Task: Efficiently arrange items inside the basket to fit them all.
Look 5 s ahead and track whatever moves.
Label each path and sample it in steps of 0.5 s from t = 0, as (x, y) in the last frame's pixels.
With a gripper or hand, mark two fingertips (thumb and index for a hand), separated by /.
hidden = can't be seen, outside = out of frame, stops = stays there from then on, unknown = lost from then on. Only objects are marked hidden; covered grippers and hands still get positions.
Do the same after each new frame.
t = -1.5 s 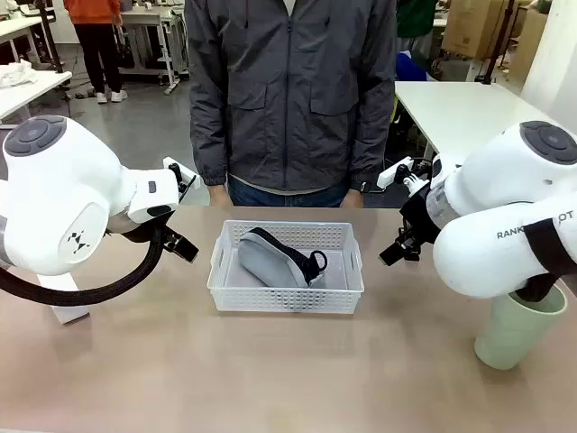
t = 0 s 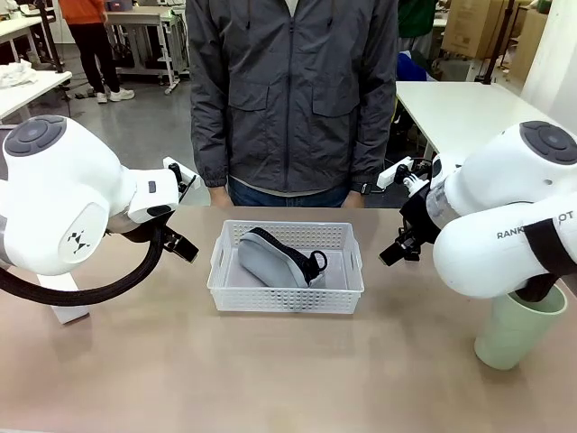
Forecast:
grey pouch with black zipper: (280, 261) (280, 261) (280, 261) (280, 260) (313, 252) (328, 256) stops
hand on the left: (230, 217)/(224, 230) (242, 204)/(239, 215) (255, 190)/(254, 200) (262, 216)/(257, 233) (309, 206)/(298, 224) (324, 207)/(310, 227) (291, 210)/(279, 228) (248, 212)/(241, 226) (221, 214)/(216, 227) (222, 215)/(217, 228) (233, 213)/(227, 226)
hand on the right: (343, 216)/(347, 229) (329, 207)/(333, 217) (315, 197)/(319, 206) (284, 234)/(298, 238) (306, 233)/(324, 240) (322, 234)/(338, 250) (328, 226)/(341, 242) (333, 216)/(341, 230) (335, 210)/(341, 222) stops
robot's left gripper: (192, 258)/(161, 238) (217, 258)/(184, 250) (99, 136)/(98, 174) outside outside outside outside outside (28, 158)/(1, 206) (62, 209)/(3, 238) (69, 247)/(12, 262)
robot's right gripper: (412, 238)/(383, 259) (413, 256)/(381, 263) (489, 158)/(492, 129) outside outside stops

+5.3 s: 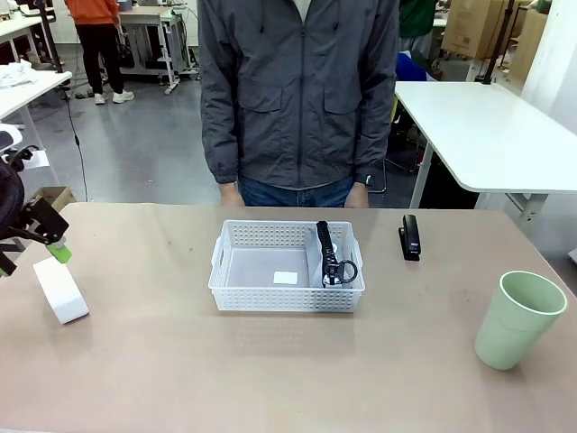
hand on the right: (346, 213)/(351, 226) (358, 216)/(362, 228) (346, 216)/(351, 229) (338, 217)/(342, 229) (340, 218)/(345, 231) stops
robot's left gripper: (64, 260)/(14, 271) (64, 260)/(14, 271) (65, 256)/(11, 273) (64, 243)/(9, 274) (59, 253)/(2, 282) (70, 265)/(18, 293) (76, 273)/(28, 301) (82, 277)/(35, 303) (76, 286)/(48, 302) (75, 287)/(49, 301) (75, 275)/(50, 289)

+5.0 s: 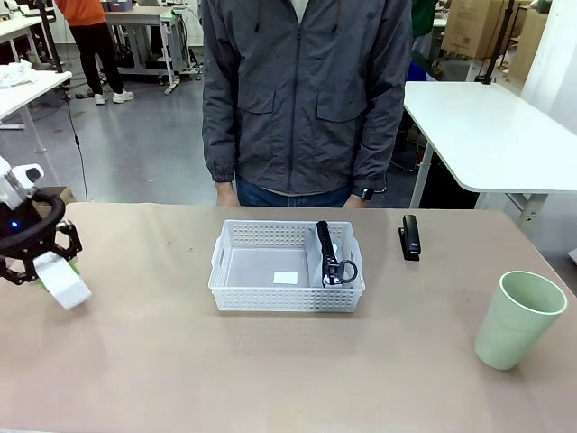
white digital clock: (61, 279) (43, 236) (48, 228) (57, 229) (99, 224) (195, 220) (248, 233) (259, 245) (260, 257) (262, 264) (263, 268)
hand on the right: (343, 219)/(348, 232) (343, 219)/(348, 232) (343, 219)/(348, 232) (343, 219)/(348, 232) (343, 218)/(347, 231) (342, 217)/(346, 230) (341, 217)/(345, 230) (341, 217)/(345, 230) (341, 217)/(345, 230) (341, 217)/(345, 230) (332, 214)/(336, 229)
robot's left gripper: (75, 275)/(50, 289) (62, 236)/(36, 246) (72, 238)/(61, 229) (72, 238)/(60, 230) (85, 236)/(73, 226) (205, 229)/(194, 214) (258, 238)/(250, 224) (270, 266)/(263, 252) (265, 270)/(260, 256) (269, 269)/(261, 249) (269, 259)/(260, 235)

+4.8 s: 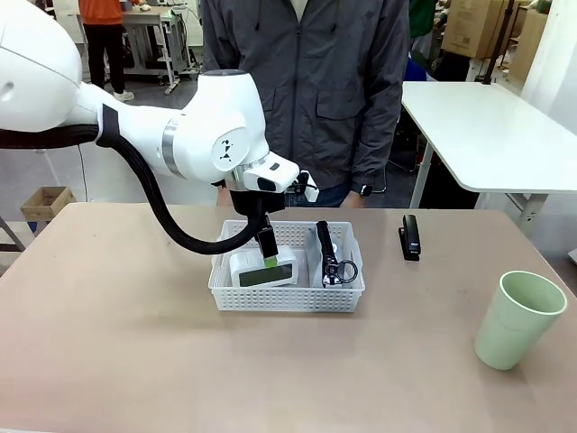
white digital clock: (263, 268) (263, 268) (263, 268) (263, 272) (263, 285) stops
hand on the left: (238, 211)/(232, 225) (238, 207)/(236, 221) (239, 202)/(240, 217) (256, 237)/(228, 267) (253, 223)/(236, 246) (233, 218)/(224, 233) (218, 217)/(213, 230) (207, 220)/(203, 233) (218, 218)/(213, 231) (228, 216)/(223, 229) (239, 214)/(233, 226)
hand on the right: (341, 217)/(345, 230) (318, 208)/(322, 229) (295, 198)/(298, 227) (287, 235)/(301, 264) (290, 226)/(308, 262) (317, 218)/(326, 238) (326, 216)/(332, 229) (325, 217)/(330, 230) (331, 216)/(336, 229) (338, 216)/(343, 228) (344, 215)/(349, 227)
robot's left gripper: (271, 265)/(262, 240) (258, 229)/(248, 210) (98, 184)/(102, 188) outside outside stops
robot's right gripper: outside outside outside outside outside outside outside outside outside (523, 187)/(481, 172) (481, 206)/(437, 202)

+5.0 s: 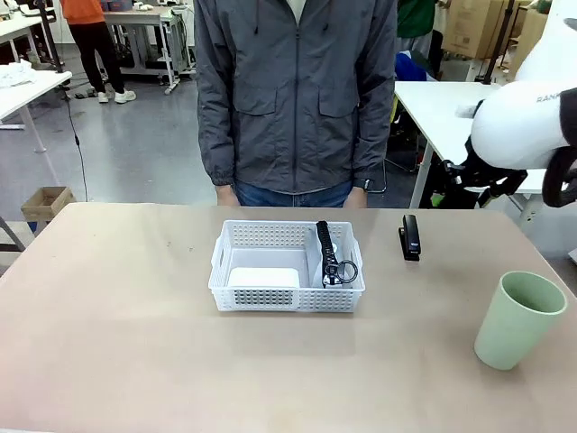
black stapler: (410, 238) (410, 238) (410, 238) (410, 238) (410, 238) (410, 238) (410, 238) (411, 238) (413, 233) (412, 226) (401, 227)
robot's right gripper: (481, 206)/(437, 202) (477, 205)/(433, 201) (460, 211)/(419, 207) (439, 229)/(401, 222) (431, 238)/(394, 232) (429, 245)/(393, 239) (412, 247)/(408, 246) (416, 245)/(402, 243) (416, 245)/(402, 243) (420, 218)/(406, 218) (396, 222)/(388, 229)

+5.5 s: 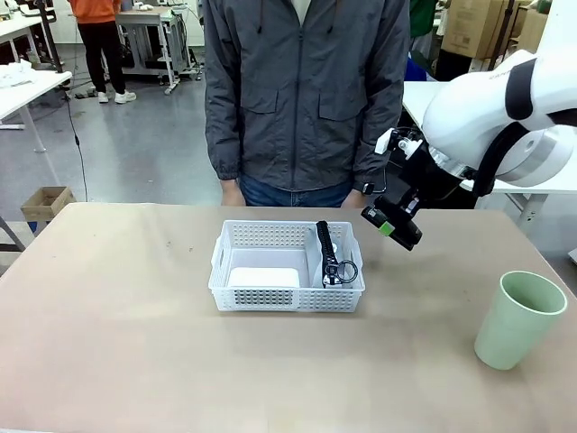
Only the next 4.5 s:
black stapler: (391, 227) (354, 224) (317, 220) (279, 216) (263, 241) (263, 248) (263, 254) (263, 258) stops
hand on the right: (342, 216)/(346, 228) (343, 217)/(347, 229) (344, 218)/(349, 231) (345, 219)/(350, 232) (346, 217)/(351, 230) (345, 217)/(349, 229) (343, 216)/(348, 229) (340, 213)/(344, 225) (335, 208)/(340, 220) (330, 204)/(335, 215)
robot's right gripper: (389, 225)/(383, 233) (389, 225)/(383, 233) (341, 196)/(335, 207) (281, 216)/(279, 227) (262, 244)/(261, 254) (261, 257)/(258, 267) (262, 258)/(260, 268) (265, 252)/(260, 271) (269, 242)/(261, 268) (301, 206)/(287, 227)

